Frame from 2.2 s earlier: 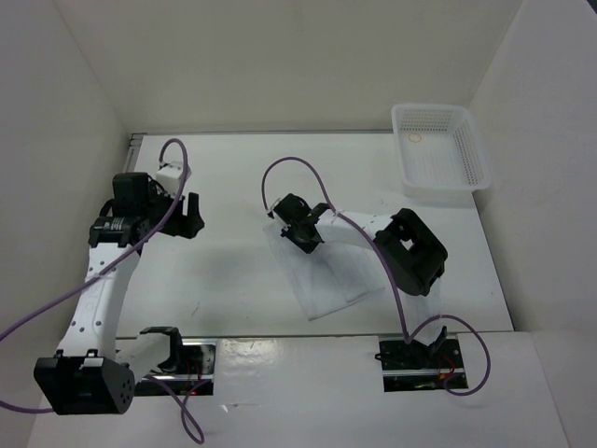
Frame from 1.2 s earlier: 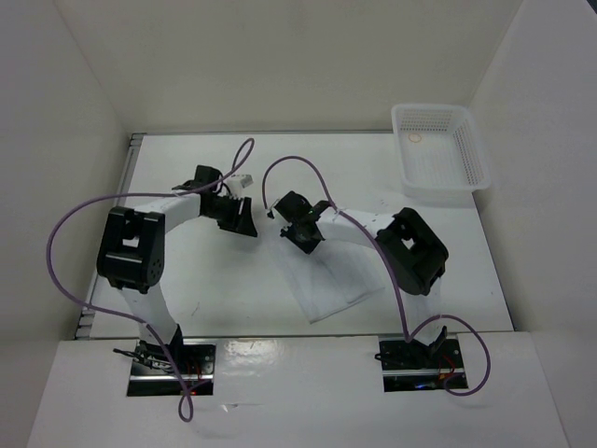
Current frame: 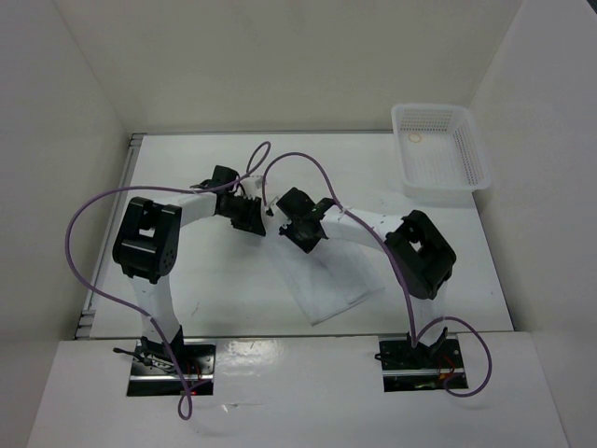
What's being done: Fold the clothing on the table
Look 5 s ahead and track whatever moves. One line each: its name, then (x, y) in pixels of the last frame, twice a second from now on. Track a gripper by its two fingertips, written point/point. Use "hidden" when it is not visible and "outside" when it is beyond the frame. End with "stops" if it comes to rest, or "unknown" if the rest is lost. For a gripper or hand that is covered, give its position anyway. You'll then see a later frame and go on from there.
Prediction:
robot's right gripper: (304, 248)/(307, 245) (305, 248)/(311, 240) (306, 249)/(315, 239) (314, 255)/(324, 243) (313, 259)/(322, 246) (313, 265)/(322, 252) (316, 267)/(325, 253) (321, 263)/(323, 259) (322, 261)/(322, 261) (316, 254)/(316, 254) (309, 256)/(309, 256)

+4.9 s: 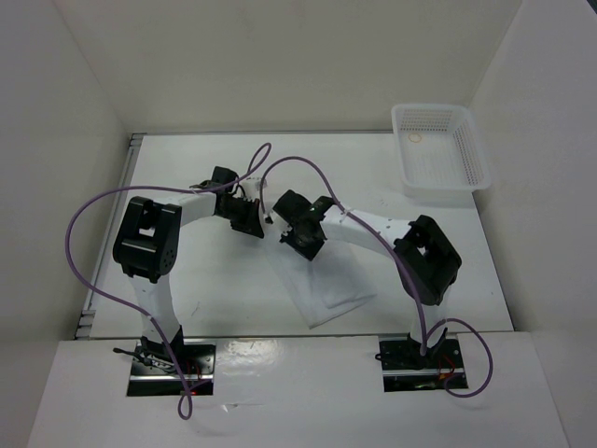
white cloth garment: (317, 268) (315, 269) (312, 270) (309, 271) (306, 271) (301, 269) (295, 267) (290, 265) (290, 265) (290, 264) (287, 255)
robot's left gripper: (263, 236)/(263, 236) (263, 236)/(263, 236) (264, 236)/(264, 236) (264, 236)/(264, 236) (264, 236)/(264, 236) (264, 236)/(264, 236) (253, 233)/(253, 233) (217, 193)/(235, 196) (254, 221)/(270, 229) (260, 230)/(277, 236) (256, 224)/(274, 229)
robot's right gripper: (309, 256)/(309, 256) (303, 258)/(303, 258) (294, 265)/(294, 265) (291, 270)/(291, 270) (288, 273)/(288, 273) (280, 275)/(282, 272) (279, 284)/(287, 267) (295, 258)/(306, 241) (303, 265)/(314, 248) (298, 270)/(309, 252) (288, 284)/(296, 266)

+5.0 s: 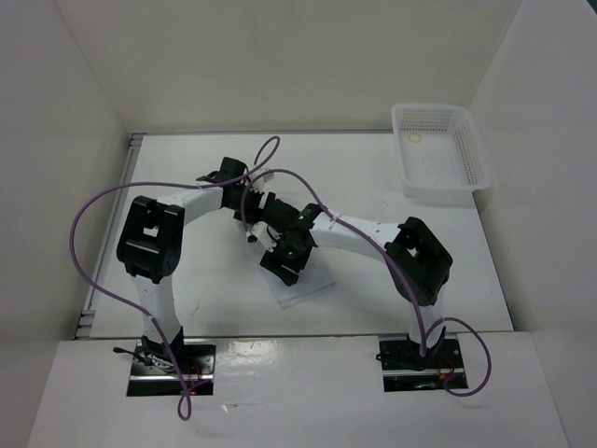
white cloth garment: (287, 255) (285, 249) (283, 247) (280, 246) (277, 242) (279, 234) (285, 232) (292, 231) stops
robot's left gripper: (256, 224)/(274, 229) (253, 221)/(271, 225) (251, 220)/(268, 224) (246, 220)/(264, 223) (235, 224)/(254, 225) (216, 229)/(237, 231) (213, 236)/(234, 241) (217, 218)/(236, 225) (235, 209)/(246, 214) (239, 207)/(250, 214) (252, 216)/(254, 218)
robot's right gripper: (287, 284)/(296, 266) (283, 292)/(288, 273) (286, 301)/(287, 283) (291, 311)/(288, 292) (296, 305)/(293, 286) (319, 270)/(325, 253) (328, 258)/(336, 240) (321, 237)/(331, 218) (331, 234)/(347, 219) stops

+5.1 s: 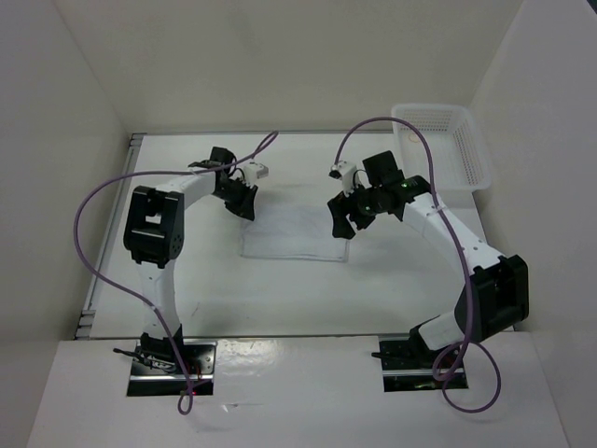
white cloth garment: (295, 231) (280, 238) (275, 242) (273, 241) (271, 240) (273, 239) (276, 238) stops
robot's left gripper: (253, 219)/(254, 219) (234, 231)/(234, 231) (228, 238)/(228, 238) stops
robot's right gripper: (334, 234)/(349, 219) (335, 233)/(354, 222) (321, 240)/(339, 231) (303, 259)/(316, 245) (307, 259)/(321, 245) (313, 240)/(328, 227) (319, 222)/(335, 213) (327, 230)/(343, 224) (326, 235)/(340, 230) (323, 233)/(331, 230) (324, 232)/(326, 232)

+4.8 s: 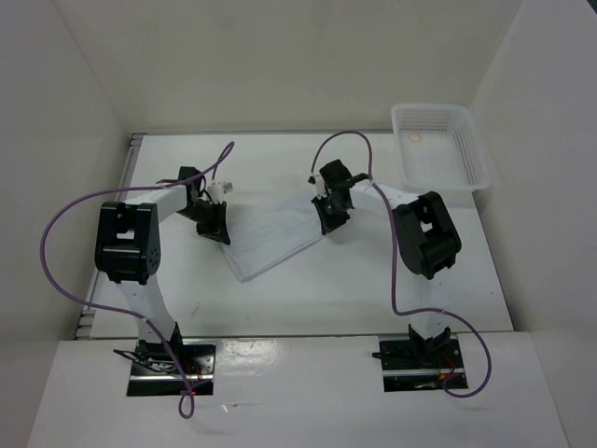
white cloth garment: (276, 236) (276, 234) (265, 239) (258, 244) (256, 246) (253, 249) stops
robot's left gripper: (229, 243)/(229, 243) (230, 243)/(230, 243) (231, 243)/(231, 243) (231, 242)/(231, 242) (232, 242)/(232, 242) (232, 242)/(232, 242) (232, 242)/(232, 242) (217, 236)/(233, 235) (184, 212)/(208, 213) (243, 228)/(255, 237) (242, 243)/(252, 245)
robot's right gripper: (324, 233)/(325, 232) (327, 226)/(328, 225) (302, 220)/(303, 219) (264, 232)/(264, 231) (255, 252)/(255, 251) (246, 264)/(247, 262) (243, 282)/(251, 262) (239, 265)/(251, 240) (306, 222)/(327, 201) (339, 225)/(363, 208) (340, 227)/(363, 210)

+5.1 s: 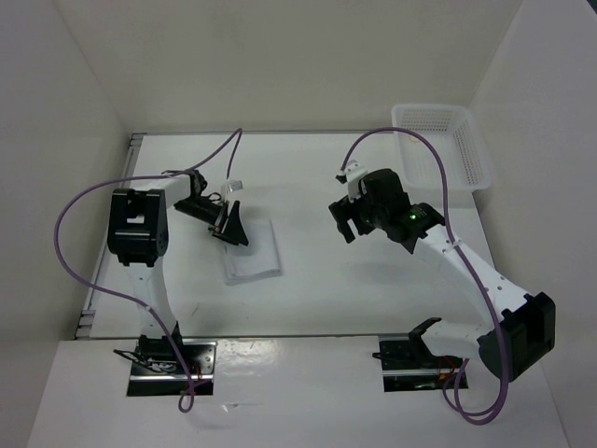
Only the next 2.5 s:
robot's left gripper: (239, 243)/(248, 244) (209, 177)/(228, 190) (148, 226)/(181, 225) (133, 231)/(166, 226) stops
robot's right gripper: (340, 227)/(363, 210) (345, 224)/(370, 208) (410, 196)/(447, 196) (428, 202)/(466, 206) stops

